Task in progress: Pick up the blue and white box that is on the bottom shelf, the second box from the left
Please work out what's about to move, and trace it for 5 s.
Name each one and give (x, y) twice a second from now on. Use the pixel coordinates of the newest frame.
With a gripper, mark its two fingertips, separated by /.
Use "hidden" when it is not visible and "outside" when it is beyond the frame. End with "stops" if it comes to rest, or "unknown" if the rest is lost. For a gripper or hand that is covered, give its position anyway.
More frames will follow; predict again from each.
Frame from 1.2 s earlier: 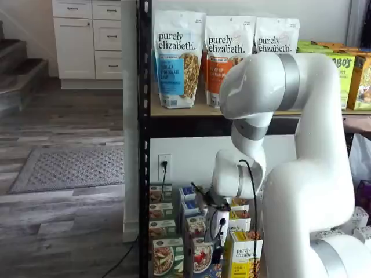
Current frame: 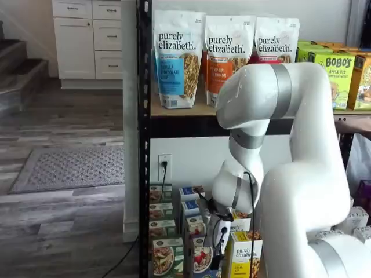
robot gripper: (214, 269)/(218, 262) (213, 264)/(217, 257) (212, 259)/(216, 253) (210, 254)/(215, 248) (211, 255)/(215, 248) (211, 257)/(216, 251) (211, 260)/(216, 253) stops

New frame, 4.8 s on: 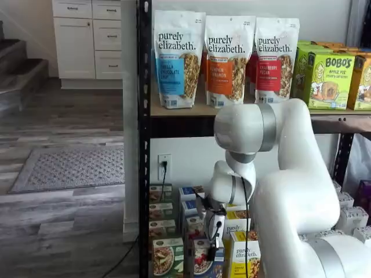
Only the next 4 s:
blue and white oatmeal box: (208, 262) (208, 263) (209, 265) (211, 269) (214, 272) (215, 271) (216, 269) (219, 264) (221, 259)
robot gripper: (210, 261)/(214, 255) (210, 262)/(214, 256) (211, 264)/(216, 258) (213, 268)/(218, 262) (216, 272)/(220, 265) (217, 271)/(221, 265) (218, 270)/(222, 263) (221, 265)/(225, 259) (224, 260)/(228, 254)

